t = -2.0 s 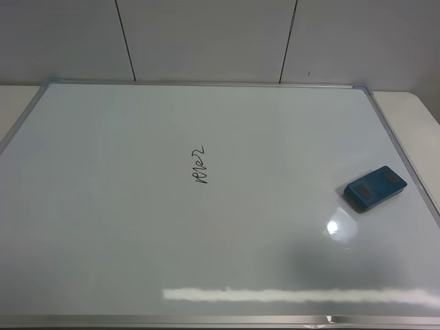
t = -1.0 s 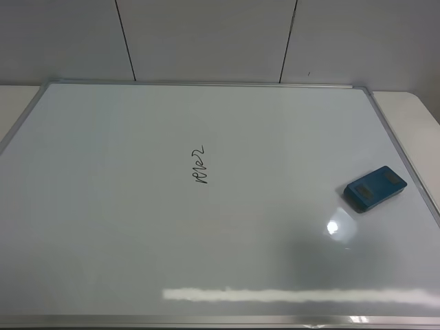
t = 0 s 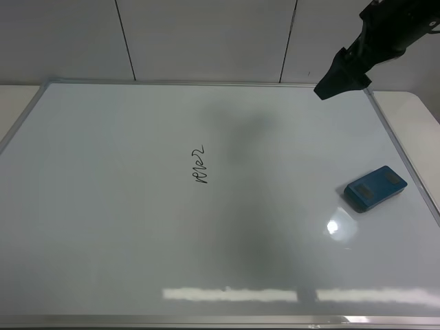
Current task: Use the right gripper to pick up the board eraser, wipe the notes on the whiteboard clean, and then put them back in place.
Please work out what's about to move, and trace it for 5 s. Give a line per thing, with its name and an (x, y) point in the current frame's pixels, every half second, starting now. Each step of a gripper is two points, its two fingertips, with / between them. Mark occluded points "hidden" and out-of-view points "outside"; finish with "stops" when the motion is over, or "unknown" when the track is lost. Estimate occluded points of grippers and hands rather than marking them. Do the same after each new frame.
black robot gripper: (314, 90)/(322, 99) (335, 99)/(346, 123) (356, 107)/(371, 147) (377, 116)/(395, 171) (371, 132)/(393, 184) (364, 147)/(390, 197) (357, 161)/(386, 209) (350, 166)/(379, 211) (351, 172)/(377, 211) (359, 178)/(377, 205) (359, 173)/(373, 201)

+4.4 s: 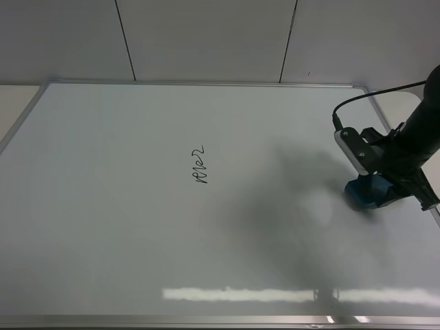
blue board eraser: (376, 187) (374, 184) (371, 181) (345, 178) (301, 177) (259, 192) (216, 174) (199, 174) (187, 178) (182, 179) (188, 175)
black robot gripper: (360, 179)/(378, 206) (359, 174)/(374, 202) (358, 169)/(370, 198) (337, 166)/(338, 190) (302, 163)/(287, 180) (268, 182)/(242, 190) (225, 165)/(198, 171) (208, 165)/(181, 173) (197, 171)/(170, 179) (193, 172)/(167, 181) (198, 169)/(173, 178)

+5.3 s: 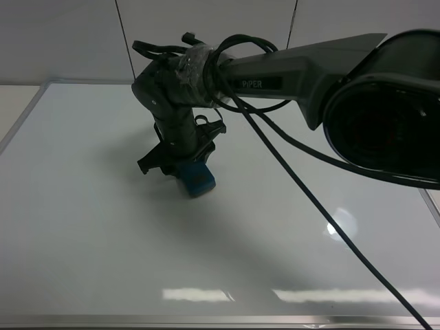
blue board eraser: (190, 173) (214, 158) (226, 149) (206, 161) (175, 183) (189, 179) (215, 168) (207, 171) (189, 181) (180, 188) (184, 176)
black robot gripper: (201, 167)/(176, 176) (225, 153)/(200, 160) (237, 144)/(213, 151) (217, 155)/(193, 164) (185, 176)/(160, 188) (199, 172)/(175, 185) (225, 160)/(202, 174) (217, 163)/(195, 178) (199, 173)/(177, 189) (189, 179)/(167, 197) (192, 167)/(168, 186)

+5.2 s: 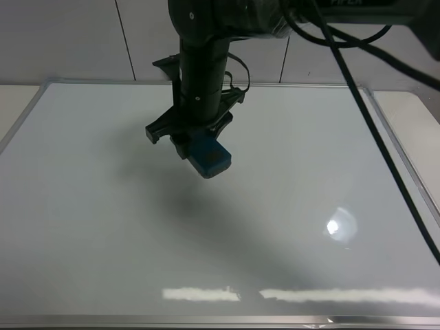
blue board eraser: (201, 151) (293, 165) (376, 188) (404, 201) (400, 211) (388, 216) stops
black robot gripper: (208, 141)/(183, 158) (300, 155)/(270, 168) (385, 179)/(350, 186) (415, 192)/(380, 197) (412, 204)/(377, 208) (400, 210)/(366, 215) (410, 208)/(354, 211) (412, 208)/(350, 212) (395, 165)/(355, 162) (423, 96)/(404, 92) outside

